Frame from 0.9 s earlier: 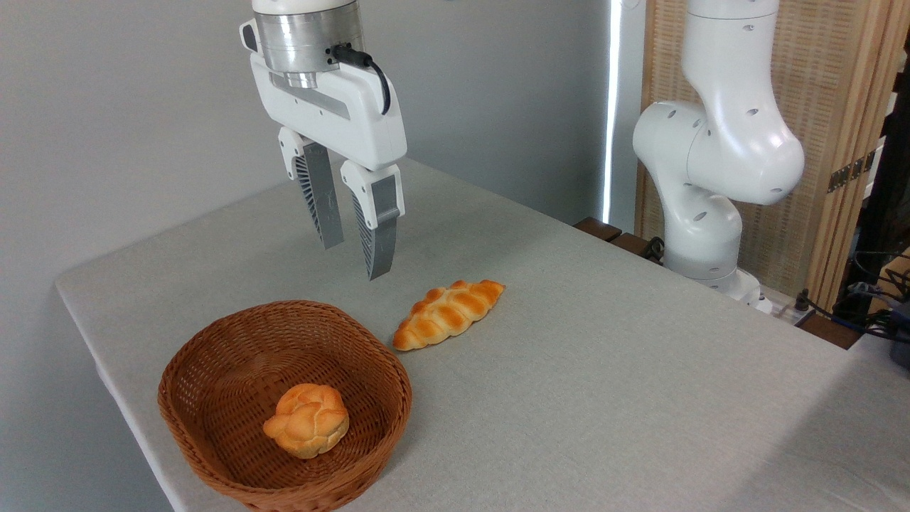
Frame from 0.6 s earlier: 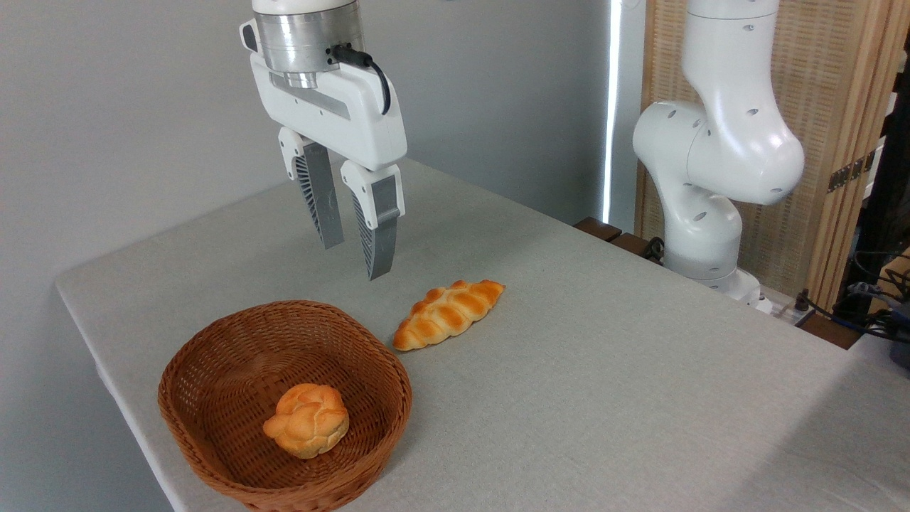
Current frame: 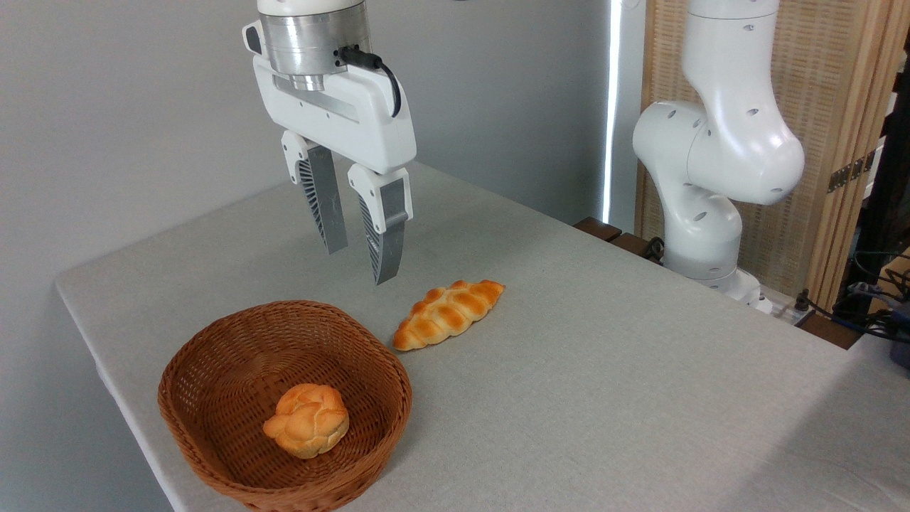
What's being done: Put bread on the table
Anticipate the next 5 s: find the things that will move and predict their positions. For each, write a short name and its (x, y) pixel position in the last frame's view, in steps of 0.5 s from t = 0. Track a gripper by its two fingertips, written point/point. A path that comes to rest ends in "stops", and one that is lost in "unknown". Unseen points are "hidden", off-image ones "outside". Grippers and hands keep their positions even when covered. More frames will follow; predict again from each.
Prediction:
round knotted bread roll: (309, 421) (309, 421) (309, 421) (309, 421) (309, 421) (309, 421) (306, 422) (302, 420) (299, 417) (296, 414) (358, 319)
robot gripper: (338, 252)/(387, 282) (336, 249)/(382, 280) (282, 274)/(340, 310) (299, 325)/(356, 359) (303, 368)/(358, 404) (296, 397)/(351, 432) (291, 414)/(346, 451) (291, 408)/(337, 442) (290, 402)/(328, 434) (289, 397)/(320, 425) (349, 304)/(381, 331)

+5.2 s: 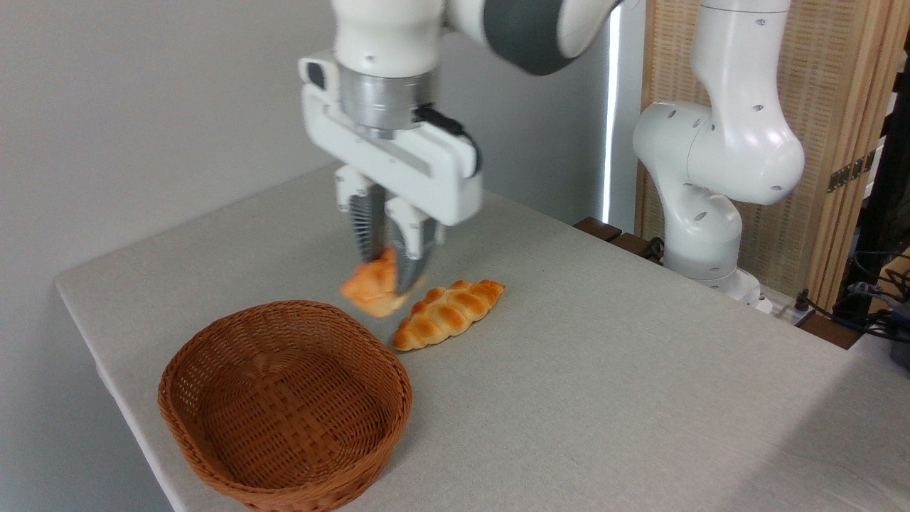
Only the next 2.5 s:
round knotted bread roll: (382, 282) (464, 318) (485, 338) (496, 351) stops
robot gripper: (373, 267)/(405, 293) (454, 309)/(486, 332) (466, 320)/(503, 348) (424, 287)/(473, 323) (343, 245)/(396, 279) (300, 250)/(350, 280)

